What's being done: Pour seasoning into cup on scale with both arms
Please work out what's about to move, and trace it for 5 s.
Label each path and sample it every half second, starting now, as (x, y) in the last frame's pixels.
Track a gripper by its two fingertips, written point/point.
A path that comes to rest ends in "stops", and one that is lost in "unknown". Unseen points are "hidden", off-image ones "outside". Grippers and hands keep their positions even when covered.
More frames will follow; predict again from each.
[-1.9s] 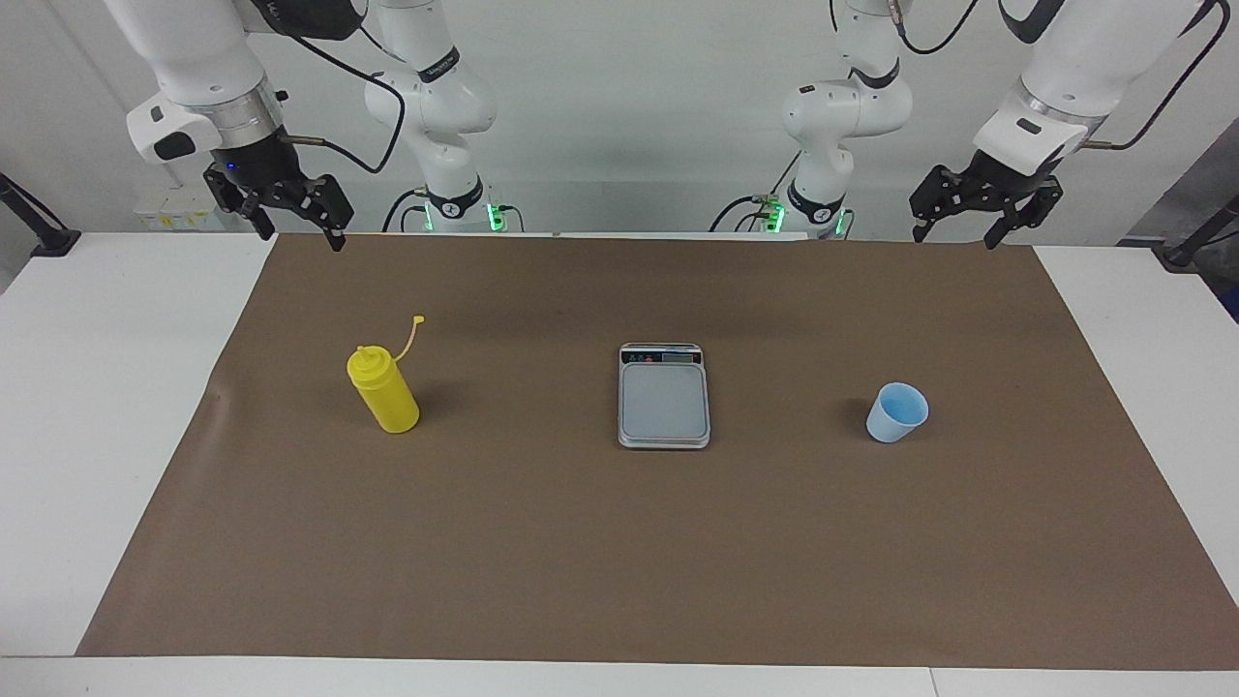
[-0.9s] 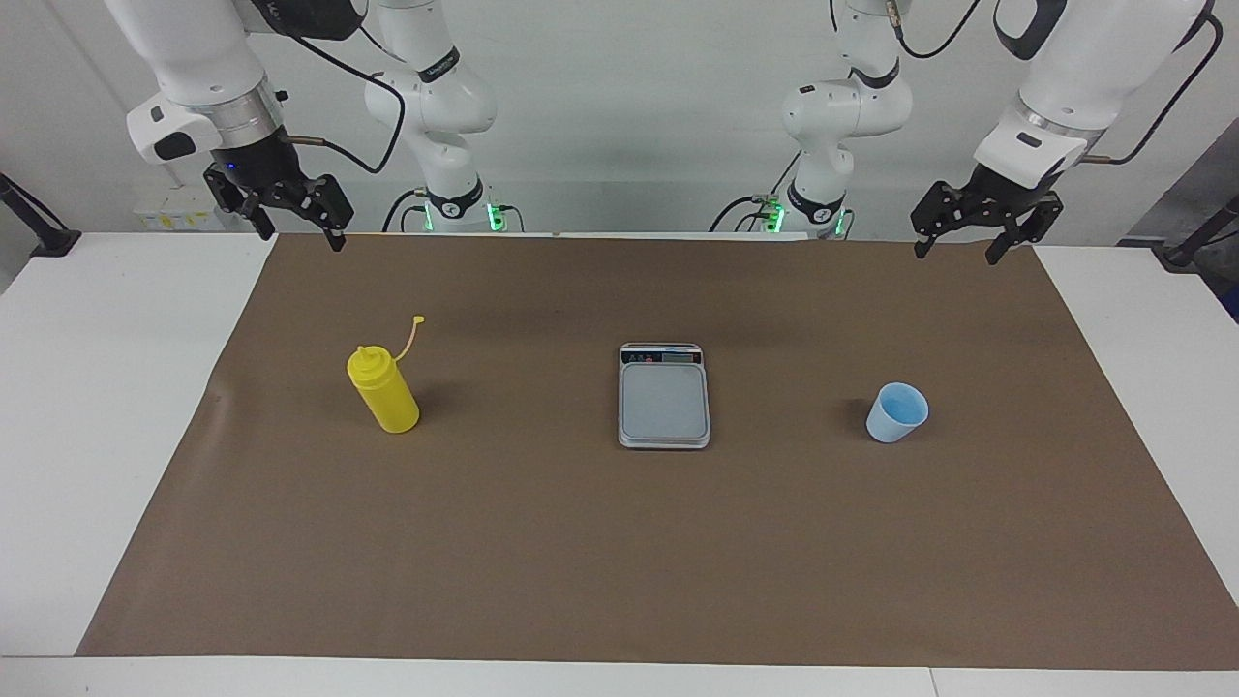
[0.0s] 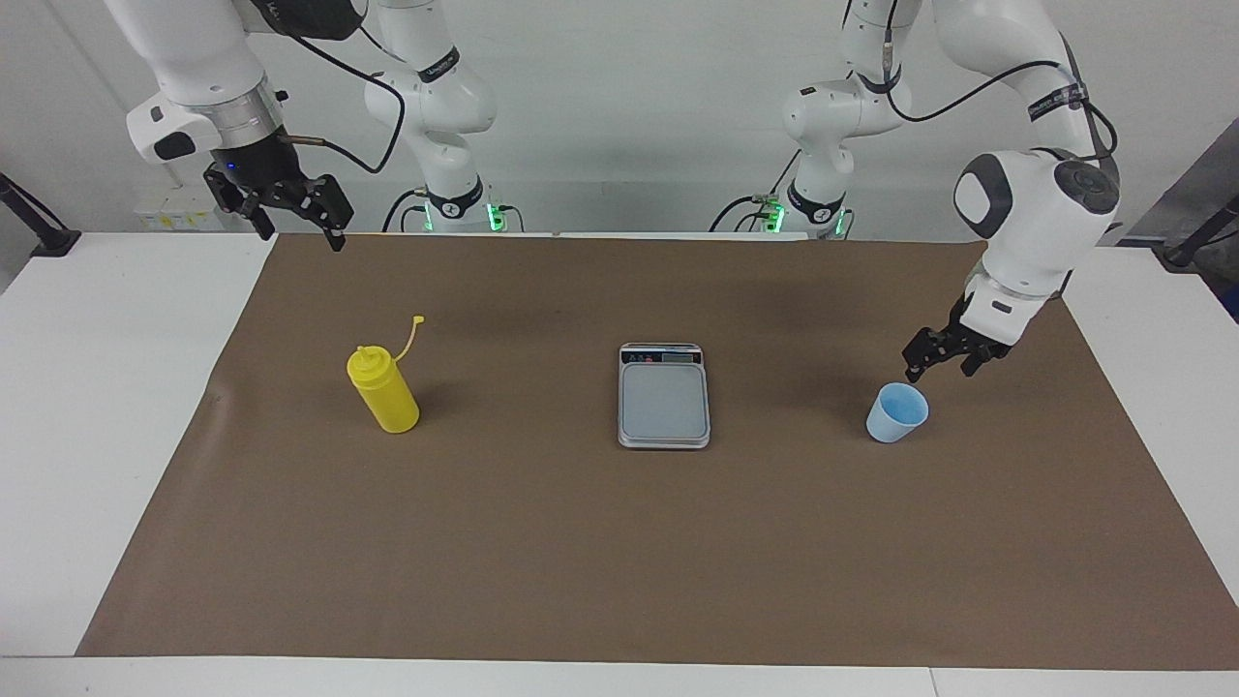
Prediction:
blue plastic cup: (896, 412) (896, 412) (896, 412) (895, 411) (874, 391) (791, 374) (692, 372) (666, 380) stops
robot's left gripper: (914, 374)/(965, 368) (904, 398)/(948, 385) (897, 411)/(933, 399) (908, 408)/(910, 407) (911, 392)/(913, 392) (806, 369)/(808, 368) (704, 367)/(706, 367) (680, 378)/(682, 378) (678, 381)/(680, 381) (674, 384)/(682, 383) (683, 385)/(734, 379)

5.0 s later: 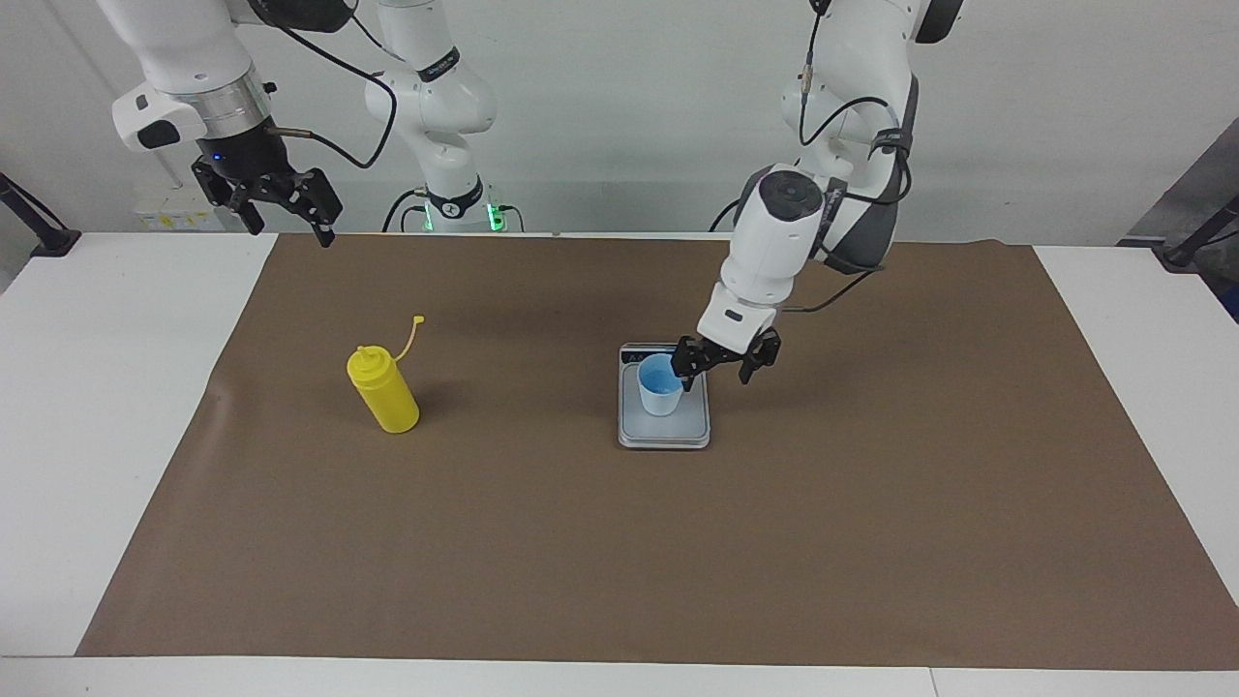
yellow squeeze bottle: (383, 389) (383, 389) (383, 389) (383, 389) (383, 389) (383, 389) (383, 389) (383, 389) (381, 397) (421, 403) (479, 419)
robot's left gripper: (689, 384)/(741, 377) (810, 350)/(869, 347) (911, 298)/(975, 302) (939, 278)/(1005, 280) (945, 257)/(1012, 260) stops
robot's right gripper: (260, 230)/(326, 241) (254, 232)/(319, 244) (238, 280)/(294, 299) (242, 373)/(283, 404) (296, 397)/(321, 434) (339, 392)/(360, 432) (363, 381)/(382, 421) (378, 372)/(391, 413) (379, 387)/(382, 413) (421, 395)/(420, 422) (482, 406)/(477, 432)

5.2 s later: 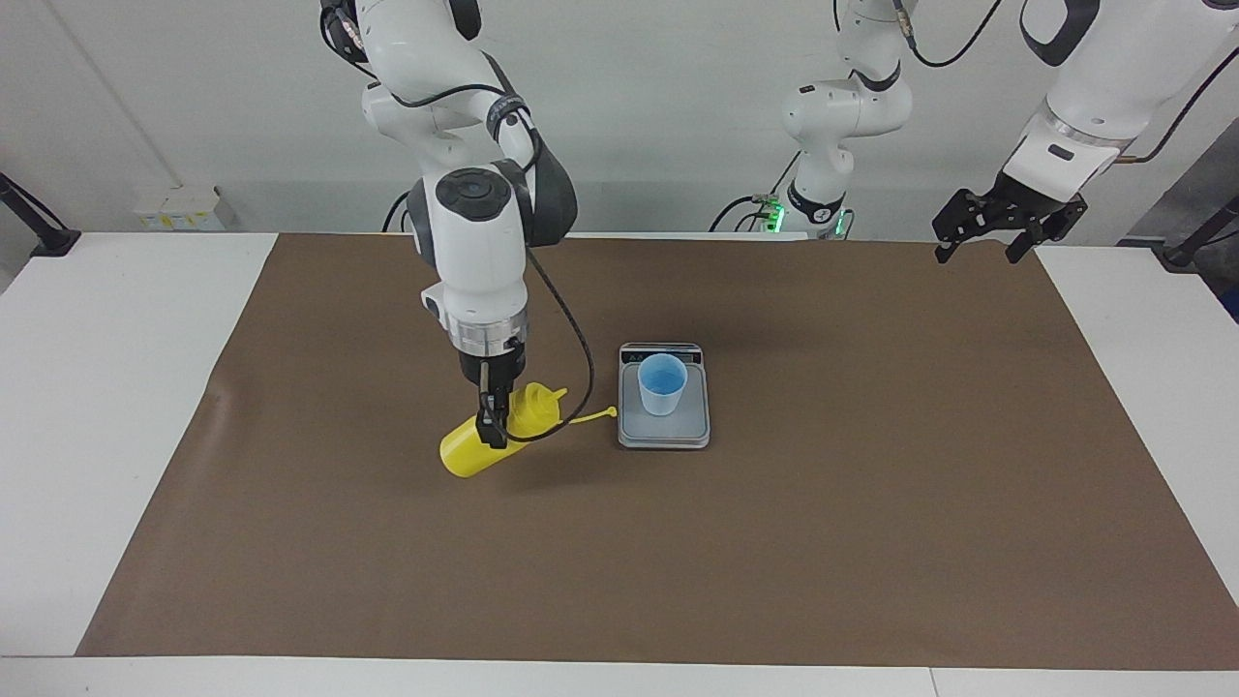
yellow squeeze bottle: (499, 430) (546, 458) (580, 464) (596, 449) (607, 437) (607, 437) (612, 438) (621, 436) (629, 434) (636, 430) (609, 416)
robot's right gripper: (502, 420)/(497, 446) (547, 454)/(546, 474) (580, 458)/(590, 471) (592, 445)/(608, 452) (601, 432)/(622, 434) (597, 434)/(621, 434) (599, 437)/(626, 436) (610, 437)/(639, 434) (622, 432)/(652, 428) (631, 428)/(660, 424) (604, 414)/(620, 412)

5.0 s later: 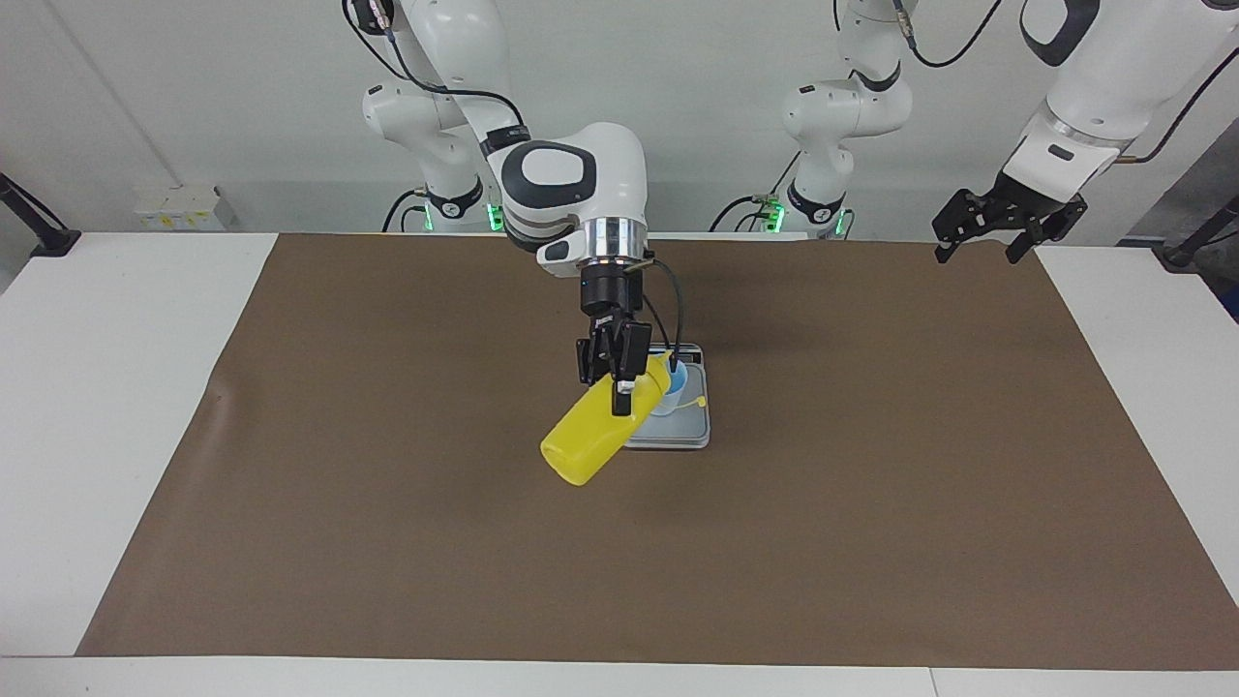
yellow squeeze bottle: (608, 418) (624, 399) (637, 385) (621, 392) (582, 404) (540, 406) (505, 395) (463, 381) (423, 367) (401, 364) (395, 372)
robot's right gripper: (604, 416)/(622, 414) (628, 395)/(635, 394) (643, 385)/(631, 391) (631, 391)/(607, 405) (594, 403)/(565, 420) (550, 402)/(524, 422) (512, 389)/(500, 412) (462, 375)/(467, 396) (424, 361)/(435, 379) (396, 355)/(403, 374) (395, 364)/(399, 385)

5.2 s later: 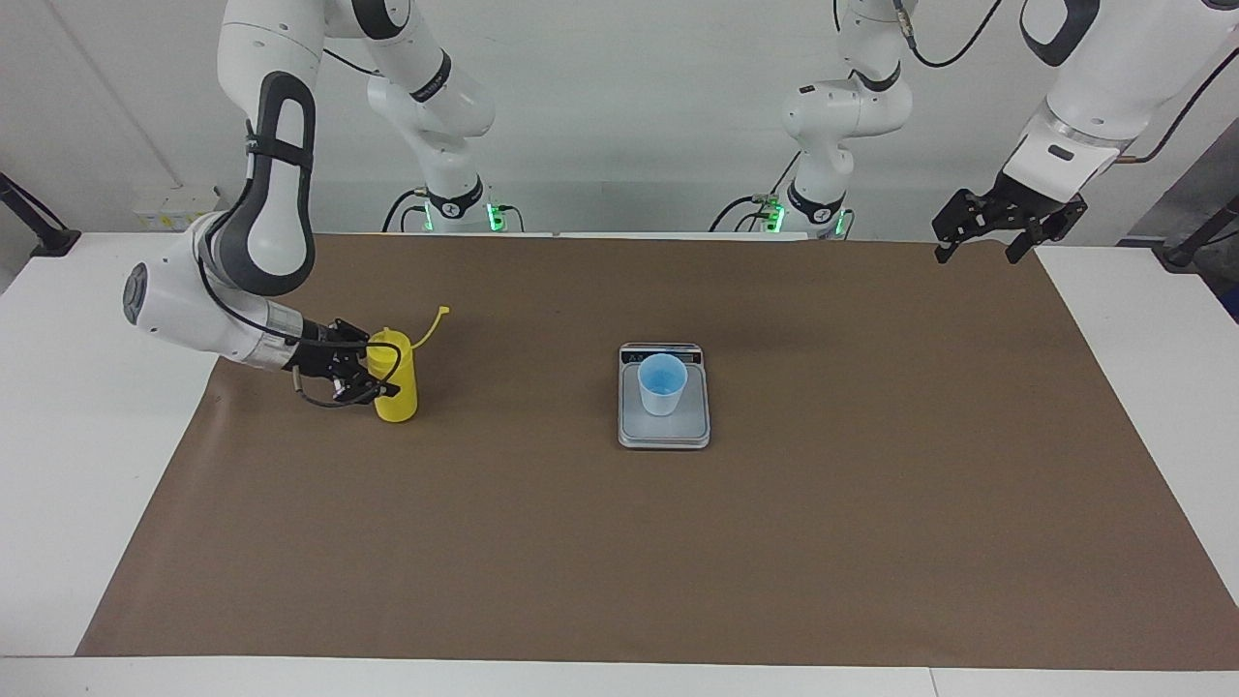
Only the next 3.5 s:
robot's right gripper: (391, 364)/(396, 390) (371, 356)/(381, 397) (306, 357)/(334, 386) (291, 336)/(333, 359) (328, 303)/(384, 314) (369, 290)/(433, 297) (357, 280)/(420, 288) (351, 279)/(415, 286)

